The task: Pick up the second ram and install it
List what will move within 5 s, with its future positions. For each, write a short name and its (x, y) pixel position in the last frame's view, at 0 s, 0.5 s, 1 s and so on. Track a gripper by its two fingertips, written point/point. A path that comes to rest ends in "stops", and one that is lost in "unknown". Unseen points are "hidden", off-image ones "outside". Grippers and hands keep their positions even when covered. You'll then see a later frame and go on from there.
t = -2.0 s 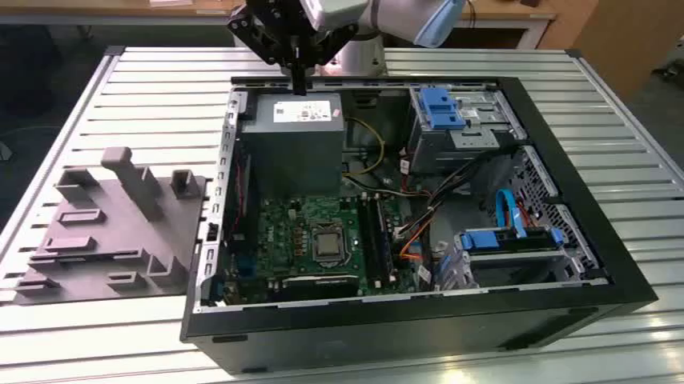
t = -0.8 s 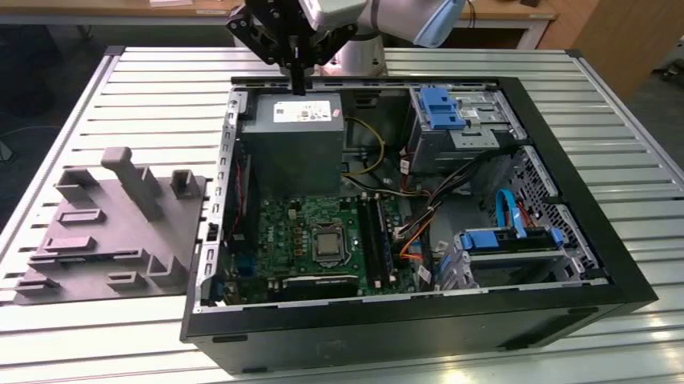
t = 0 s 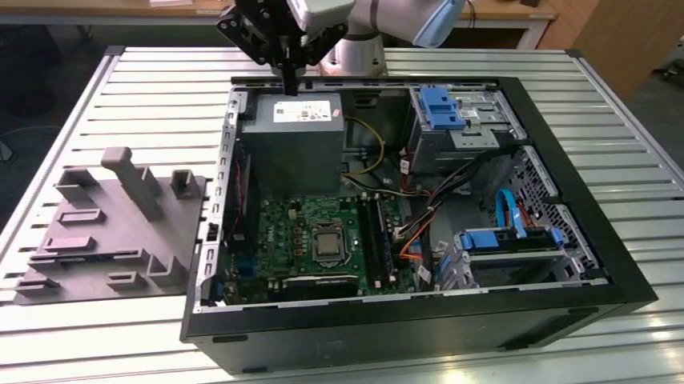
gripper: (291, 94)/(291, 94) (282, 94)/(282, 94) (273, 94)/(272, 94) (263, 95)/(263, 95) (253, 95)/(253, 95) (244, 95)/(244, 95) (235, 95)/(235, 95) (229, 95)/(229, 95) (223, 95)/(222, 95) (217, 95)/(217, 95) (210, 96)/(210, 96)

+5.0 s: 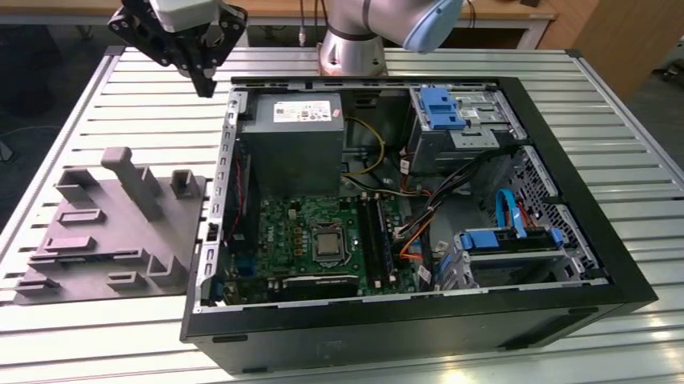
gripper: (210, 96)/(210, 96) (203, 96)/(203, 96) (197, 96)/(197, 96) (188, 96)/(188, 96) (175, 96)/(175, 96) (163, 97)/(163, 97) (152, 97)/(152, 97) (142, 97)/(142, 97) (133, 97)/(133, 97) (124, 98)/(123, 98) (109, 98)/(109, 98)

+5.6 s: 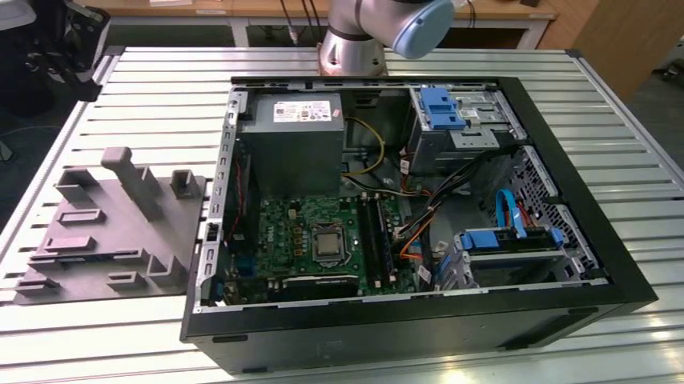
gripper: (95, 100)/(95, 100) (87, 102)/(87, 102) (79, 104)/(79, 104) (73, 107)/(72, 107) (69, 111)/(68, 111) (64, 115)/(64, 115) (60, 120)/(60, 120) (55, 125)/(55, 125) (50, 131)/(50, 131) (45, 135)/(45, 135) (42, 141)/(42, 141)

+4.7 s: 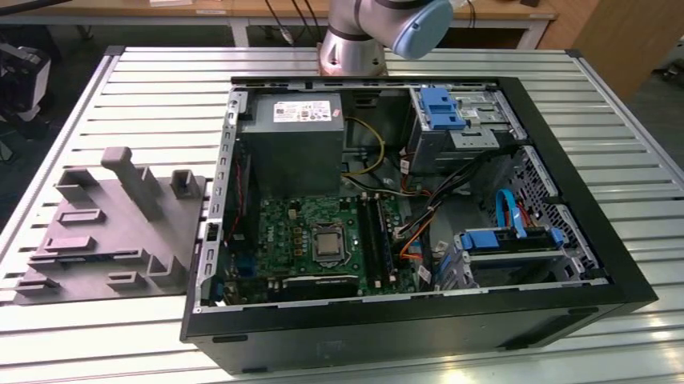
gripper: (44, 138)/(43, 138) (40, 143)/(40, 143) (38, 150)/(37, 150) (35, 158)/(35, 158) (33, 163)/(33, 163) stops

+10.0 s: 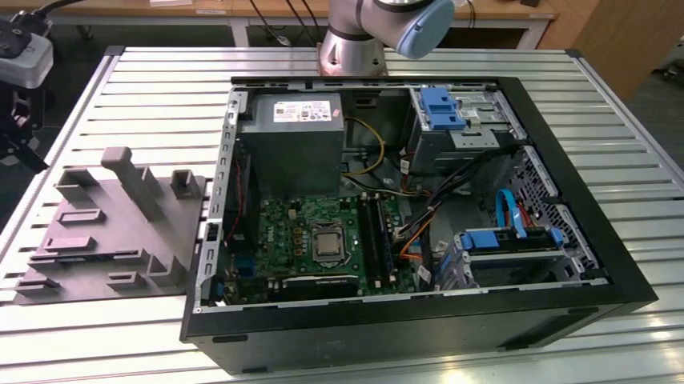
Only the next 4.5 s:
gripper: (42, 170)/(42, 170) (42, 171)/(42, 171) (41, 172)/(41, 172) (39, 173)/(39, 173) (37, 175)/(37, 175) (36, 176)/(36, 176) (35, 176)/(35, 176) (35, 177)/(35, 177) (35, 182)/(35, 182) (35, 186)/(35, 186)

